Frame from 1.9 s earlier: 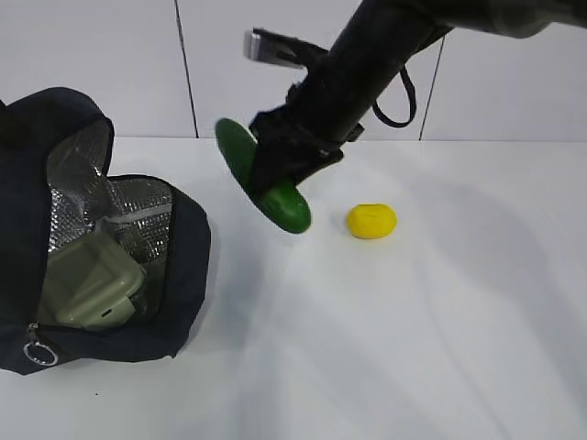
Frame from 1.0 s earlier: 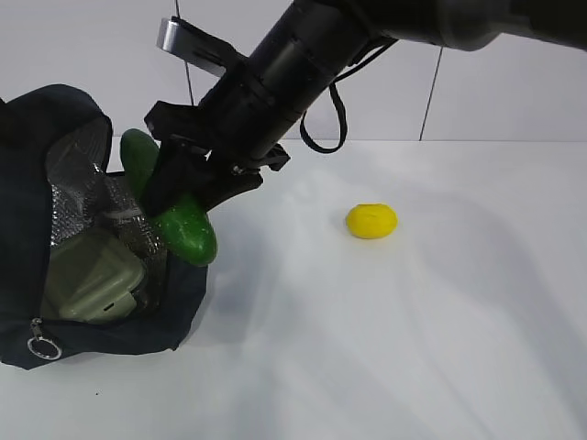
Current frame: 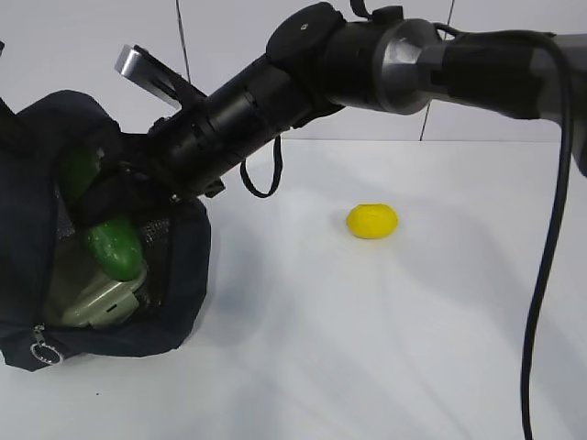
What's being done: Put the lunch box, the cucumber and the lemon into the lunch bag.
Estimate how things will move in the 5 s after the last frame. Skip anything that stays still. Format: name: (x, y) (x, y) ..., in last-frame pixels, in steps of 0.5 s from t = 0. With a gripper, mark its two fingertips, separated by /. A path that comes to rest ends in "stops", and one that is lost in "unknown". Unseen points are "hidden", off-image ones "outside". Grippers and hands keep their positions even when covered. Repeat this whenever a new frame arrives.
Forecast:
green cucumber: (101, 214) (92, 207) (83, 247) (70, 299) (68, 301) stops
robot's left gripper: (40, 150)/(41, 150) (43, 148)/(44, 148) (43, 155)/(43, 155) (45, 157)/(45, 156) (51, 163)/(52, 162) stops
robot's right gripper: (77, 222)/(109, 225) (64, 205)/(93, 207) (67, 219)/(103, 217) (117, 289)/(145, 271) (210, 206)/(231, 177) (334, 160)/(349, 129) (354, 190)/(359, 160) (374, 212)/(382, 181) (372, 223)/(378, 193) (373, 233)/(377, 203) (372, 244)/(376, 214)

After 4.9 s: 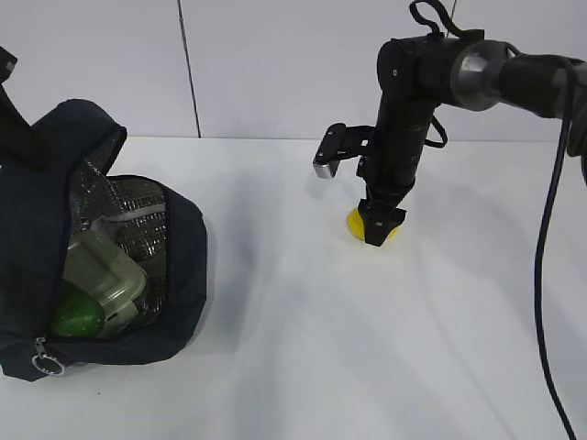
yellow lemon: (372, 224) (370, 227) (316, 206) (224, 175) (162, 169) (116, 179) (122, 201) (135, 225) (142, 241) stops
robot's right gripper: (372, 242)/(376, 212) (371, 241)/(374, 220) (320, 200)/(340, 192) (216, 148)/(243, 154) (127, 188)/(159, 189) (100, 187)/(127, 183) (92, 205)/(113, 192) (92, 218)/(121, 194) (131, 225)/(154, 197) (194, 172)/(230, 159) (221, 219)/(249, 227)

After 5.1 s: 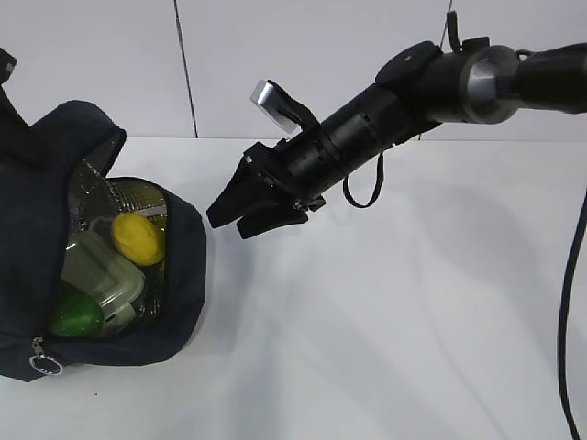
green cucumber: (64, 305) (63, 305) (63, 306) (59, 308) (59, 306) (88, 291) (161, 284) (226, 289) hidden hidden hidden
yellow lemon: (138, 238) (138, 238) (138, 238) (133, 236) (129, 228) (148, 212) (205, 196) (254, 188) (288, 189) (309, 194) (311, 207)
navy lunch bag: (92, 242) (92, 242) (91, 242) (89, 242) (88, 240) (107, 228) (173, 223) (232, 221) (278, 222) (310, 232) (315, 240)
pale green lunch box: (92, 283) (92, 283) (91, 284) (88, 284) (86, 279) (108, 266) (181, 255) (238, 249) (277, 252) (305, 265) (312, 273)
robot's left gripper: (52, 162)/(52, 162) (52, 162)/(52, 162) (52, 162)/(52, 162) (52, 162)/(52, 162) (51, 164)/(52, 163) (62, 155)/(62, 155) (122, 159)/(122, 158) (185, 181)/(185, 180) (230, 187)/(230, 186) (261, 196)/(261, 195) (262, 207)/(262, 207)
robot's right gripper: (212, 222)/(237, 232) (198, 250)/(221, 256) (180, 265)/(200, 270) (187, 264)/(194, 266) (183, 258)/(184, 258) (179, 227)/(180, 227) (237, 165)/(238, 165) (297, 144)/(299, 144) (336, 155)/(337, 155) (359, 165)/(360, 165) (381, 197)/(383, 197)

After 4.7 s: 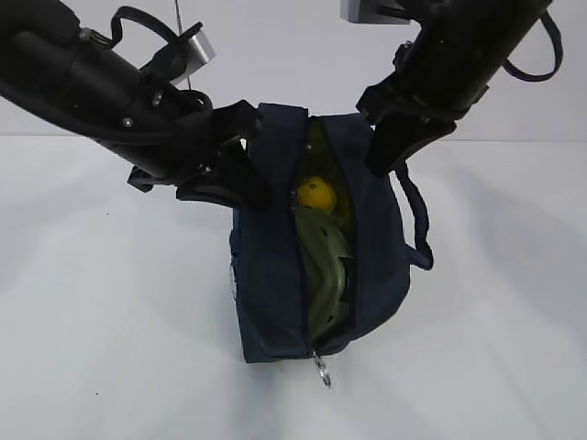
yellow lemon: (316, 196) (308, 213) (301, 231) (295, 237) (292, 229) (292, 225) (292, 221) stops
navy lunch bag: (318, 236) (313, 242) (308, 248) (300, 249) (288, 246) (288, 239) (288, 233) (291, 231) stops
pale green lunch box: (314, 269) (311, 275) (308, 280) (301, 279) (288, 270) (288, 265) (288, 259) stops
robot's left gripper: (274, 204)/(274, 204) (259, 207)/(259, 207) (258, 211)/(258, 211) (238, 194)/(238, 194) (236, 197)/(236, 197) (235, 185)/(235, 185) (224, 192)/(247, 188) (196, 128)/(231, 126) (139, 73)/(172, 85) (102, 46)/(136, 62) (31, 123)/(66, 135)
robot's right gripper: (368, 171)/(369, 170) (382, 192)/(383, 191) (366, 196)/(367, 195) (342, 194)/(343, 193) (334, 169)/(335, 169) (329, 158)/(330, 158) (310, 169)/(332, 161) (298, 118)/(322, 110) (336, 111)/(359, 100) (420, 4)/outside (481, 150)/(513, 129)

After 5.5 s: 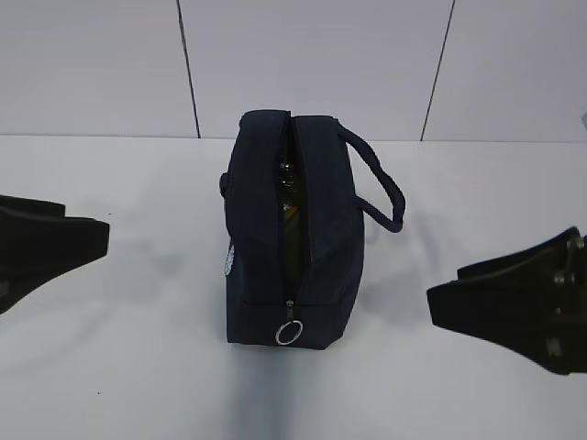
robot's left gripper: (71, 223)/(103, 239) (183, 279)/(215, 299) (230, 260)/(263, 278) (255, 266)/(284, 285) (258, 272)/(282, 298) (262, 285)/(271, 295) (264, 295)/(265, 296) (262, 293)/(263, 294) (264, 291)/(265, 292) (274, 283)/(274, 284) (285, 275)/(286, 276)
robot's right gripper: (430, 311)/(455, 288) (427, 343)/(454, 327) (410, 353)/(438, 338) (397, 378)/(422, 358) (385, 394)/(407, 367) (334, 387)/(353, 365) (311, 375)/(329, 355) (299, 359)/(317, 341) (298, 344)/(317, 327) (297, 341)/(316, 324) (293, 325)/(313, 314)

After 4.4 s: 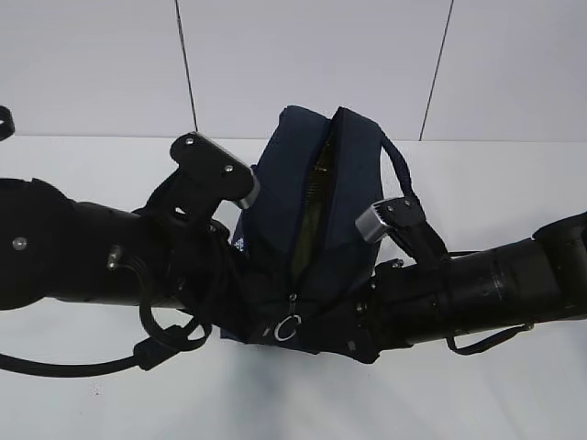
navy lunch bag: (299, 233) (295, 231) (291, 228) (287, 224) (284, 221) (285, 222) stops
robot's left gripper: (271, 285)/(272, 286) (284, 275)/(285, 276) (284, 278)/(285, 279) (293, 261)/(294, 262) (293, 264)/(294, 264) (293, 264)/(294, 265) (293, 265)/(294, 266) (293, 265)/(294, 266) (293, 265)/(294, 266) (293, 265)/(294, 266) (294, 272)/(295, 272)
robot's right gripper: (297, 341)/(316, 324) (293, 327)/(313, 315) (285, 339)/(305, 331) (273, 316)/(291, 309) (278, 313)/(286, 310) (282, 321)/(290, 318) (275, 318)/(283, 315) (273, 313)/(281, 311) (279, 312)/(280, 312) (280, 320)/(281, 319) (284, 338)/(284, 337)

